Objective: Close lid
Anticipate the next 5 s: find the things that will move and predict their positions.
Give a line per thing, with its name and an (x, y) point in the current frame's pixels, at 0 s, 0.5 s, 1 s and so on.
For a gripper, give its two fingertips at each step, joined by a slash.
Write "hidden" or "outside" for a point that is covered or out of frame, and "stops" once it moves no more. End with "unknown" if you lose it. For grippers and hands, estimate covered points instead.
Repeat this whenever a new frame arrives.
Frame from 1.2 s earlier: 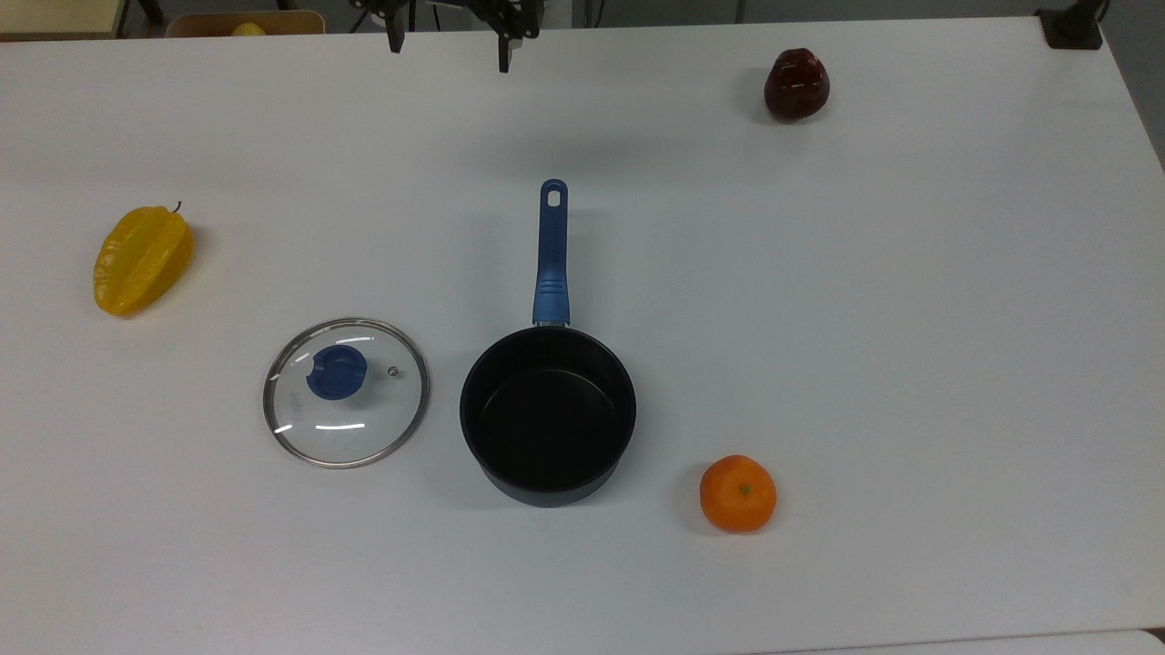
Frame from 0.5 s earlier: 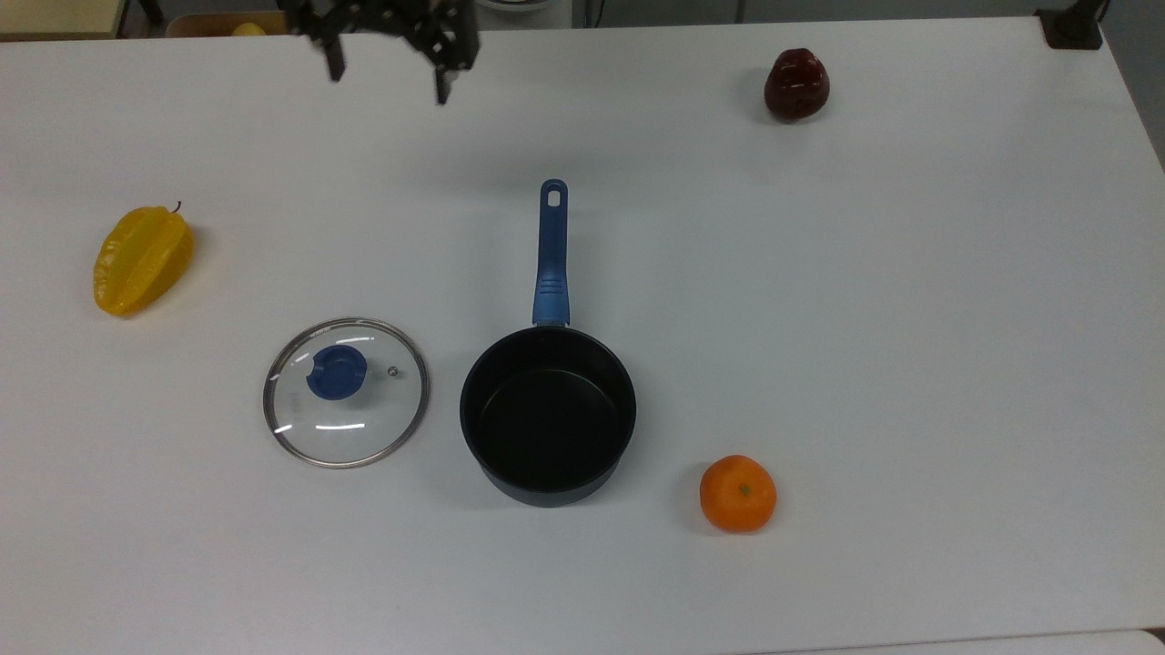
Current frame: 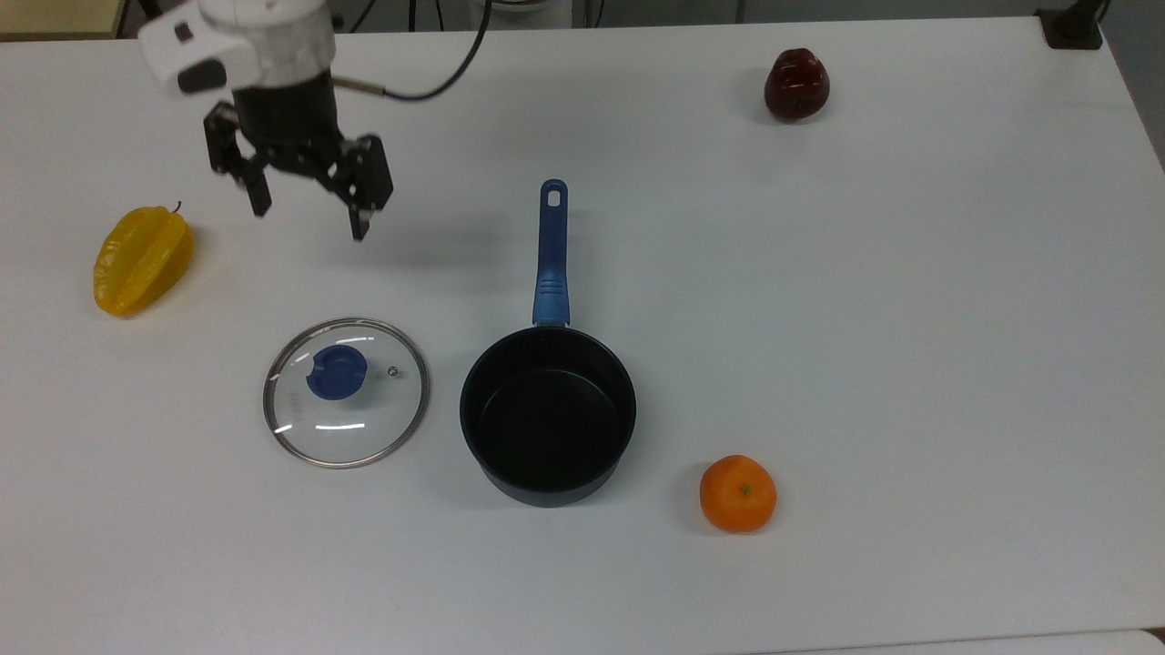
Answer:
glass lid with blue knob: (346, 391) (346, 391) (346, 391) (347, 391) (342, 389) (371, 378) (457, 373) (534, 392) (546, 409) stops
gripper: (268, 213)/(357, 234) (285, 313)/(368, 331) (290, 354)/(372, 369) (298, 367)/(372, 380) (313, 375)/(365, 384) (288, 338)/(346, 349) (448, 349)/(510, 351) (508, 378)/(570, 376) (509, 390)/(570, 387) (521, 390)/(580, 387) (511, 388)/(587, 384)

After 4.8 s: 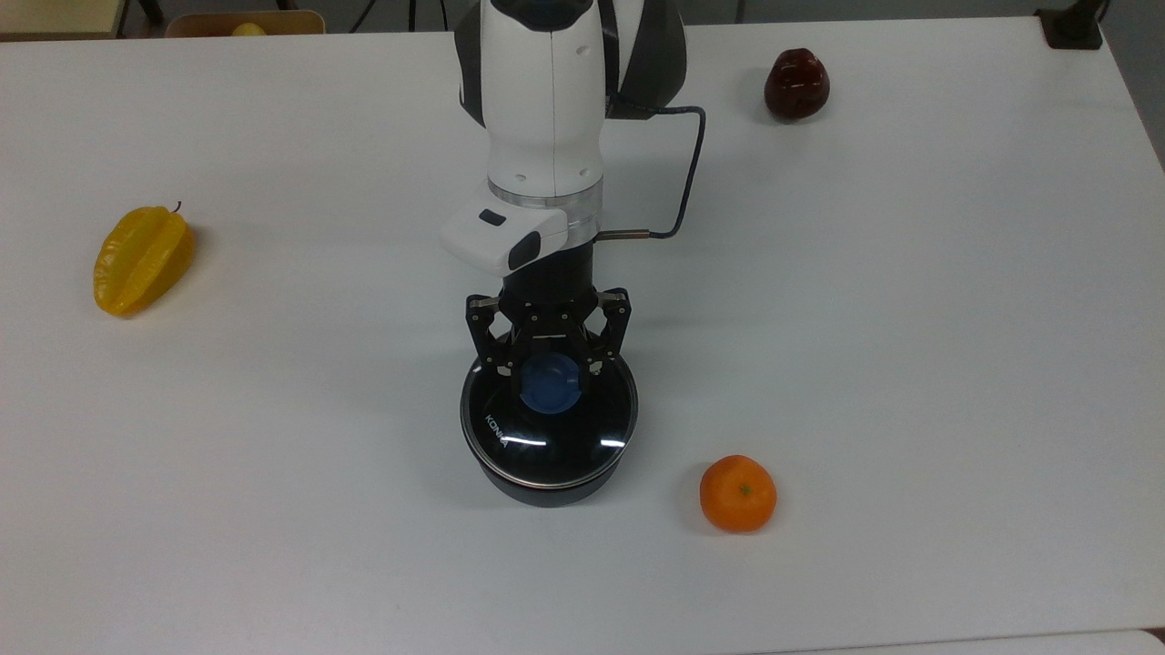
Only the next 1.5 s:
gripper: (520, 390)/(579, 387) (501, 380)/(595, 375) (467, 221)/(565, 226) (438, 67)/(536, 81)

